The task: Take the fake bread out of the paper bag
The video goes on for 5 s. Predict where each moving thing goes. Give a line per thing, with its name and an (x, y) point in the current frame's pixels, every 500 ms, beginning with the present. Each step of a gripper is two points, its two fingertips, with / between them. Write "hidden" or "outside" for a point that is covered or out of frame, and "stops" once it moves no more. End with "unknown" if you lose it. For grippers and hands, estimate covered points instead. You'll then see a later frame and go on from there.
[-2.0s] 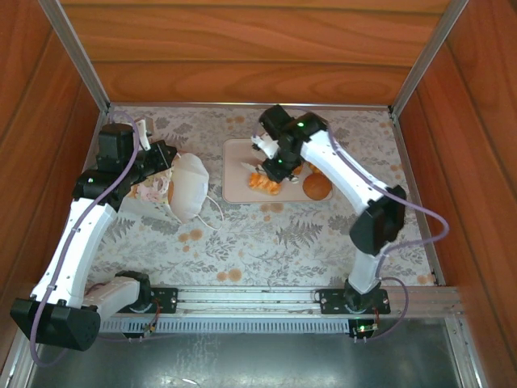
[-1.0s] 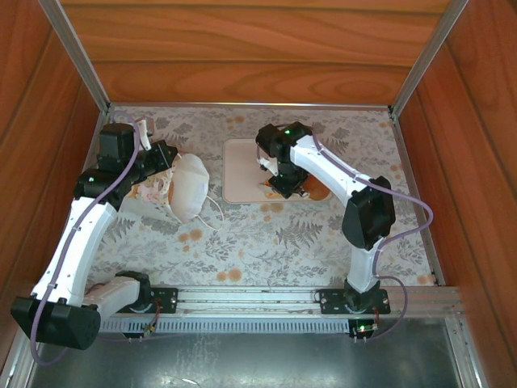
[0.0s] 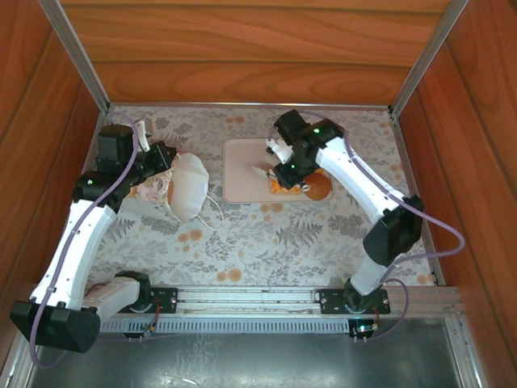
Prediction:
cream-tipped metal tongs: (279, 179) (239, 203) (201, 208) (186, 201) (182, 198) (193, 199) (203, 205) (202, 203) (196, 200) (194, 200) (206, 199)
robot's left gripper: (175, 150)/(175, 150) (167, 157)/(167, 157) (166, 158)/(166, 158) (168, 156)/(168, 156) (168, 156)/(168, 156) (170, 156)/(170, 156) stops
robot's right gripper: (281, 185)/(291, 178) (248, 217)/(255, 208) (207, 215)/(214, 206) (186, 206)/(195, 195) (193, 202)/(199, 195) (204, 198)/(209, 192) (216, 219)/(221, 210) (210, 226)/(218, 215) (203, 215)/(214, 206) (201, 215)/(211, 208) (211, 215)/(220, 207)

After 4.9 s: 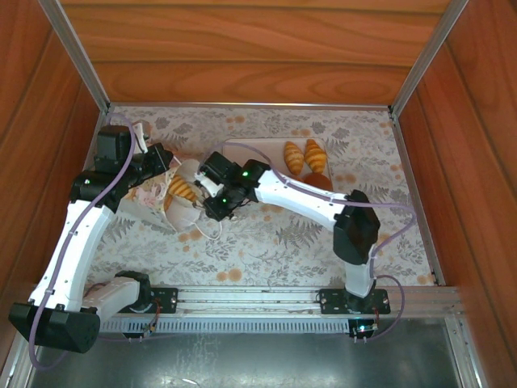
long striped bread roll: (180, 188) (196, 195) (240, 171) (265, 150) (269, 151) (268, 156) (270, 158) (274, 158) stops
cream-tipped metal tongs: (202, 197) (224, 208) (267, 189) (284, 166) (284, 161) (281, 161) (279, 160) (281, 160) (278, 161) (260, 172) (238, 190)
robot's left gripper: (172, 154)/(172, 154) (172, 152)/(172, 152) (180, 149)/(180, 149) (179, 145)/(179, 145) (177, 145)/(177, 145) (177, 145)/(177, 145) (177, 146)/(177, 146) (177, 147)/(177, 147) (177, 147)/(177, 147) (170, 152)/(170, 152) (167, 153)/(167, 153)
robot's right gripper: (209, 215)/(217, 208) (234, 224)/(241, 215) (275, 206)/(284, 198) (287, 180)/(297, 177) (284, 178)/(295, 175) (282, 175)/(295, 170) (274, 167)/(288, 162) (277, 167)/(290, 164) (279, 163)/(293, 160) (275, 173)/(286, 170) (244, 213)/(251, 206)

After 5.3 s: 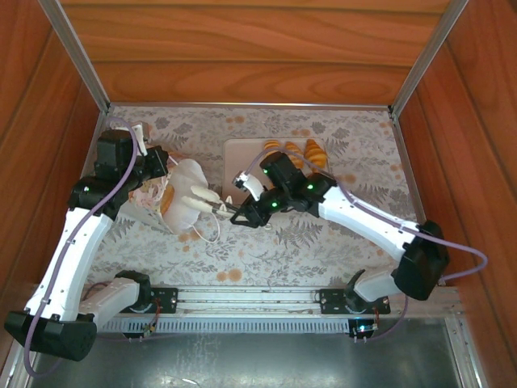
triangular orange-brown bread: (163, 198) (163, 198) (164, 193) (166, 192) (170, 192) (173, 192) (176, 194) (175, 203) (174, 205) (174, 205) (178, 200)
cream-tipped metal tongs: (221, 208) (204, 202) (187, 206) (187, 201) (195, 197) (199, 200) (202, 205) (205, 213) (207, 213) (211, 209) (215, 204)
robot's right gripper: (232, 222)/(238, 214) (213, 216)/(221, 212) (192, 219)/(204, 217) (187, 218)/(195, 217) (204, 207)/(211, 204) (214, 206)/(219, 198) (216, 217)/(220, 206) (213, 229)/(218, 217) (214, 225)/(220, 211) (220, 223)/(227, 209) (214, 218)/(220, 204)

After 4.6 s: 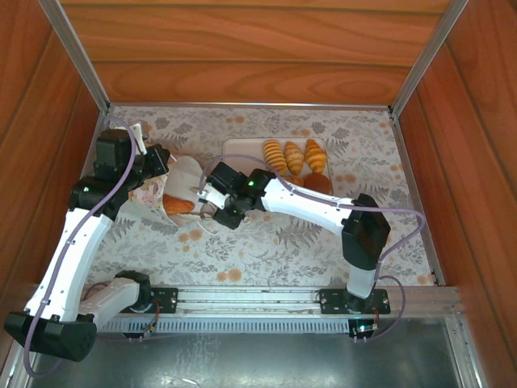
triangular orange-brown bread: (174, 205) (180, 199) (185, 193) (201, 189) (230, 183) (245, 184) (246, 189) stops
cream-tipped metal tongs: (212, 208) (215, 204) (219, 200) (235, 199) (264, 198) (273, 196) (270, 196) (269, 192) stops
robot's left gripper: (169, 152)/(169, 152) (172, 153)/(172, 153) (179, 155)/(179, 155) stops
robot's right gripper: (220, 223)/(227, 208) (214, 218)/(218, 205) (223, 211)/(226, 202) (248, 210)/(252, 200) (276, 208)/(282, 198) (286, 208)/(292, 199) (283, 209)/(289, 199) (280, 206)/(288, 192) (281, 206)/(289, 192) (276, 206)/(284, 192) (275, 204)/(282, 193)

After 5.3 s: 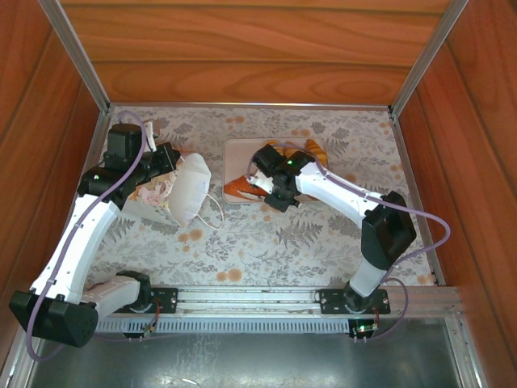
printed paper bag: (169, 189) (169, 189) (166, 190) (164, 188) (163, 186) (162, 184) (160, 190) (159, 196) stops
cream-tipped metal tongs: (267, 192) (273, 189) (262, 186) (244, 191) (225, 198) (205, 205) (193, 206) (182, 208) (175, 206) (170, 203) (169, 203)
robot's left gripper: (179, 153)/(179, 153) (179, 153)/(179, 153) (174, 151)/(174, 151) (154, 162)/(154, 162) (156, 162)/(156, 162) (169, 149)/(169, 149) (173, 161)/(173, 161) (169, 163)/(169, 163) stops
robot's right gripper: (277, 205)/(284, 194) (280, 199)/(286, 188) (271, 199)/(278, 189) (246, 221)/(251, 213) (225, 233)/(230, 224) (210, 220)/(216, 211) (194, 211)/(201, 202) (189, 219)/(196, 208) (187, 216)/(194, 204) (181, 212)/(189, 199) (181, 212)/(188, 200)

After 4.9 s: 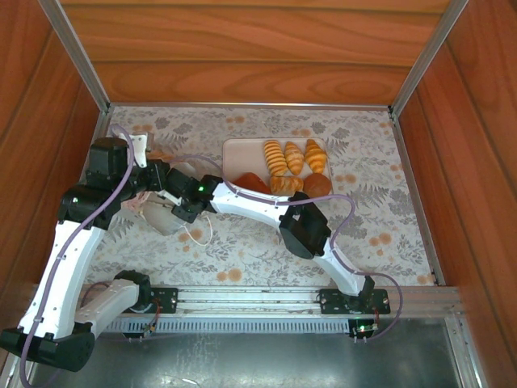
printed paper bag: (158, 195) (158, 195) (158, 195) (157, 195) (157, 195) (153, 203) (150, 201) (148, 196) (148, 200) stops
cream-tipped metal tongs: (169, 202) (169, 205) (168, 205) (165, 203) (164, 203) (170, 200) (164, 199) (152, 199) (157, 200) (162, 201) (155, 202)
robot's left gripper: (169, 166)/(169, 166) (168, 167)/(168, 167) (168, 167)/(168, 167) (168, 167)/(168, 167) (167, 168)/(167, 168) (154, 173)/(154, 173) (160, 175)/(160, 175) (158, 174)/(158, 174) stops
robot's right gripper: (181, 212)/(189, 199) (180, 216)/(188, 205) (179, 215)/(187, 202) (174, 211)/(183, 198) (173, 213)/(177, 206) (183, 214)/(188, 207) (162, 209)/(172, 202) (149, 214)/(159, 209) (159, 220)/(168, 217) (171, 220)/(180, 215) (156, 215)/(167, 211)

